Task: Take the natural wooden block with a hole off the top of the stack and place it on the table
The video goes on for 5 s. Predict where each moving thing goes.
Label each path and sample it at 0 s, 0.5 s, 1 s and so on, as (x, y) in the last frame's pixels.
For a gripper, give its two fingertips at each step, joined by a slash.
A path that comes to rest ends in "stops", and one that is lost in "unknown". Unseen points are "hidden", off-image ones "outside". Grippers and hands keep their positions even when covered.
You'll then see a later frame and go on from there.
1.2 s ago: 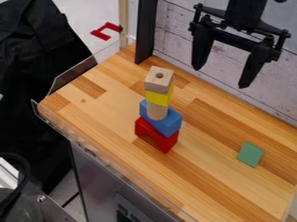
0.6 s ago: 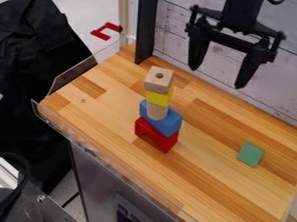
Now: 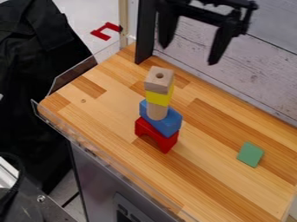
natural wooden block with a hole: (159, 80) (159, 80) (159, 79) (159, 79) (159, 74) (199, 48) (230, 64) (223, 83) (217, 101) (211, 120) (209, 124)
black robot gripper: (164, 48)/(211, 64) (138, 60)/(186, 73) (140, 68)/(181, 78) (142, 75)/(176, 83) (144, 76)/(173, 82) (183, 47)/(213, 56) (216, 63)/(242, 72) (210, 81)/(235, 91) (204, 99)/(227, 109) (198, 117)/(220, 127) (201, 95)/(228, 109)

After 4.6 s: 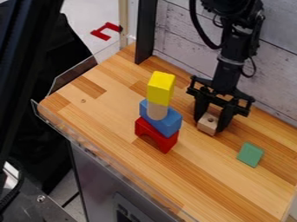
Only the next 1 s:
black robot gripper: (197, 121)/(219, 131) (202, 89)/(231, 103) (207, 58)/(243, 76)

